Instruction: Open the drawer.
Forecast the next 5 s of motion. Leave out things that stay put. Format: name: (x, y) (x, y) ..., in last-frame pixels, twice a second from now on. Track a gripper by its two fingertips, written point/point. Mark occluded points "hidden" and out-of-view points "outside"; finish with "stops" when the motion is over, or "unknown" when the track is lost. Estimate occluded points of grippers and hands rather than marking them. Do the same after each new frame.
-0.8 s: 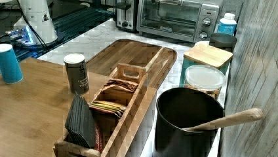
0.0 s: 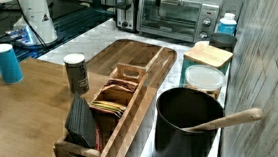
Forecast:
wooden drawer: hidden hidden hidden hidden hidden hidden hidden hidden hidden (87, 90) (96, 80)
black robot gripper: outside outside (105, 56)/(122, 45) (104, 62)/(122, 51) (104, 68)/(122, 57) (103, 75)/(122, 63) (102, 79)/(120, 68) (101, 83)/(118, 72) (99, 87)/(116, 75) (104, 82)/(121, 71) (113, 73)/(128, 63)

